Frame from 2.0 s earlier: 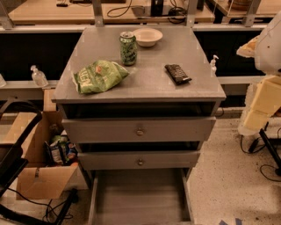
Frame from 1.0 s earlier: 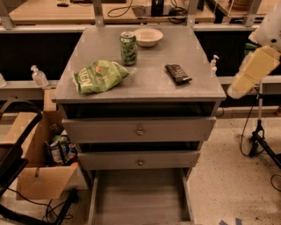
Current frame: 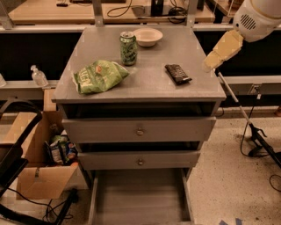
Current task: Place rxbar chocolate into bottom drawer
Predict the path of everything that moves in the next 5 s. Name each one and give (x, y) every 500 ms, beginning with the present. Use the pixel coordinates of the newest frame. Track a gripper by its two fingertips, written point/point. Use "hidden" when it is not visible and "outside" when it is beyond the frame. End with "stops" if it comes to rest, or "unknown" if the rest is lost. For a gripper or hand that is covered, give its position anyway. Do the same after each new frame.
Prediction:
black chocolate RXBAR: (178, 74) (178, 74) (178, 74) (178, 74) (178, 74) (178, 74) (178, 74) (183, 74) (187, 74) (187, 74) (191, 69)
robot gripper: (205, 69)/(241, 36) (194, 66)/(238, 41) (172, 60)/(223, 48) (165, 63)/(215, 58) (162, 68)/(209, 63) (161, 71)/(206, 66) (159, 77)/(202, 70) (169, 75)/(198, 70) (178, 73)/(194, 69) (177, 73)/(193, 68) (181, 68)/(197, 63)

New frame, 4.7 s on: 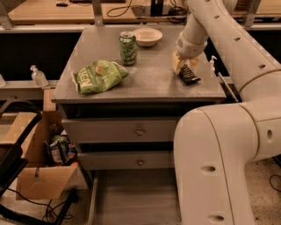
black chocolate RXBAR: (187, 74) (193, 67) (208, 63) (226, 68) (231, 92) (230, 113) (226, 123) (205, 162) (195, 174) (189, 177) (182, 175)
robot gripper: (177, 73)/(193, 68) (183, 65)/(198, 61) (196, 61)/(211, 56) (212, 65)/(225, 58) (218, 89)/(228, 80) (217, 111)/(226, 101) (213, 120)/(221, 111) (195, 158)/(200, 150) (186, 170)/(192, 161) (181, 174)/(186, 165) (174, 173)/(179, 164)

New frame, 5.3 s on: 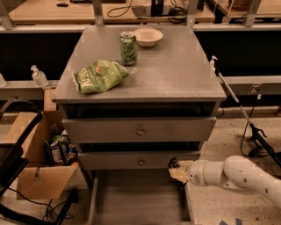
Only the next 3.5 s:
black chocolate RXBAR: (177, 174) (173, 175) (166, 182) (157, 189) (145, 195) (138, 198) (137, 200) (131, 204)
robot gripper: (169, 172)/(175, 163) (166, 174)/(172, 166) (160, 180)/(165, 173) (151, 188)/(157, 180) (139, 196)/(144, 186) (132, 199)/(137, 189) (130, 200)/(136, 190) (127, 205)/(135, 191)

